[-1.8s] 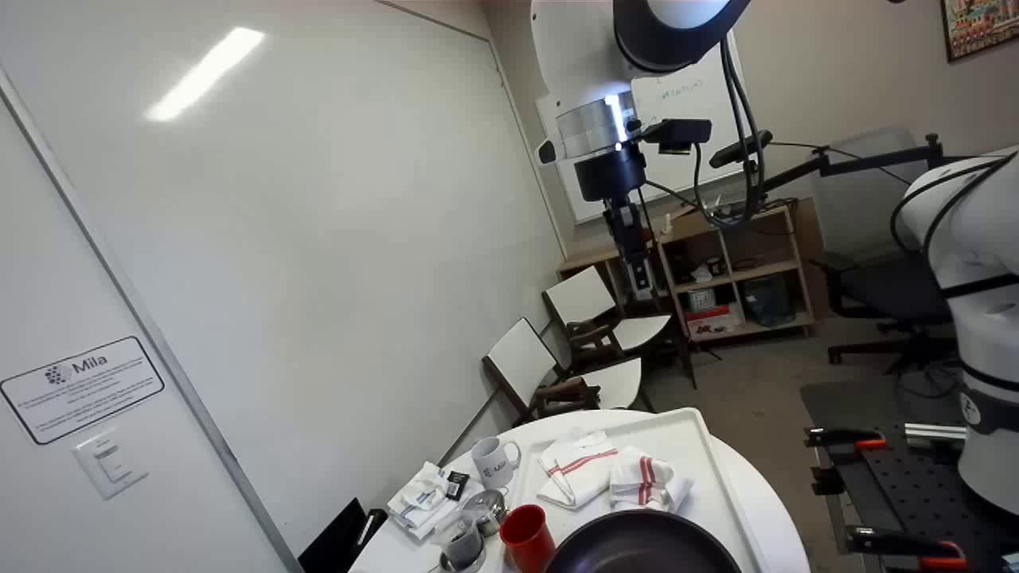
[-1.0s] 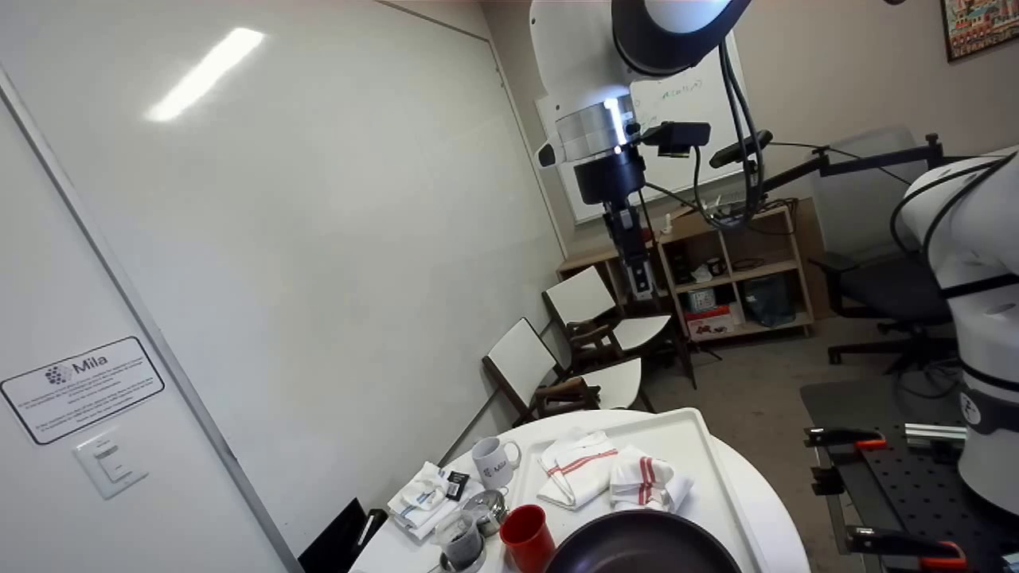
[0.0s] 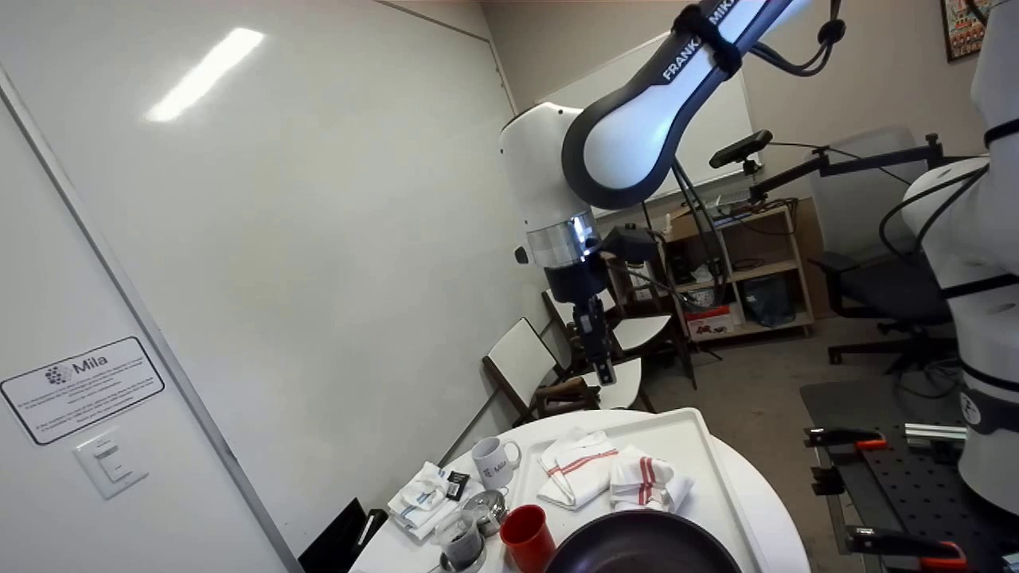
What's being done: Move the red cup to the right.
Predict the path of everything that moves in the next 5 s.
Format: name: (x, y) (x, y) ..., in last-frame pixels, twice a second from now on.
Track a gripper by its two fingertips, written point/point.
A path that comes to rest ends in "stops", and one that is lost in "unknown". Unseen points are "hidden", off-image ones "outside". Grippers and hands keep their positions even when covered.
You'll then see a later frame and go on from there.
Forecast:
gripper: (603, 353)/(606, 382) (589, 396)/(589, 430) (574, 413)/(567, 447) (554, 420)/(540, 454) (540, 442)/(515, 475) (529, 452)/(499, 484) (546, 459)/(518, 491) (548, 471)/(520, 504) (546, 469)/(515, 501) (546, 480)/(516, 512) (549, 488)/(519, 520)

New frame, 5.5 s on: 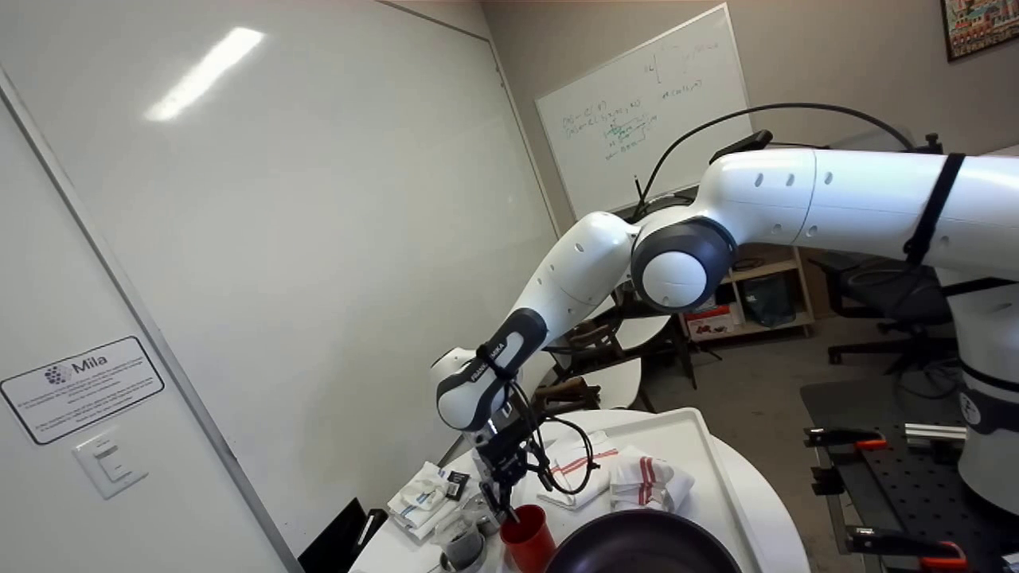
red cup: (529, 541) (525, 537) (523, 533) (525, 524) (530, 510) (535, 496) (538, 484) (539, 476) (540, 470) stops
gripper: (550, 489)/(521, 519) (545, 500)/(530, 515) (538, 505)/(535, 508) (541, 497)/(538, 499) (549, 482)/(546, 484) (554, 471)/(551, 473) (557, 462)/(554, 464) (559, 454)/(556, 456) stops

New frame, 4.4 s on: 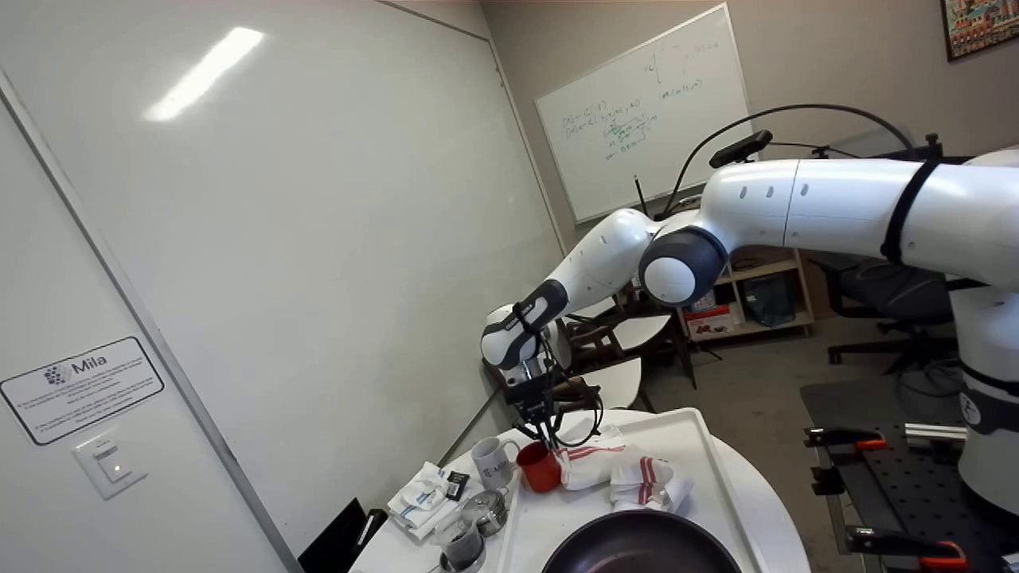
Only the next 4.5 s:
gripper: (557, 450)/(554, 452) (556, 451)/(553, 452) (565, 448)/(544, 456) (569, 441)/(535, 455) (555, 447)/(520, 463) (530, 440)/(495, 460) (529, 443)/(499, 471) (562, 433)/(539, 464) (604, 427)/(587, 460) (647, 441)/(639, 476)

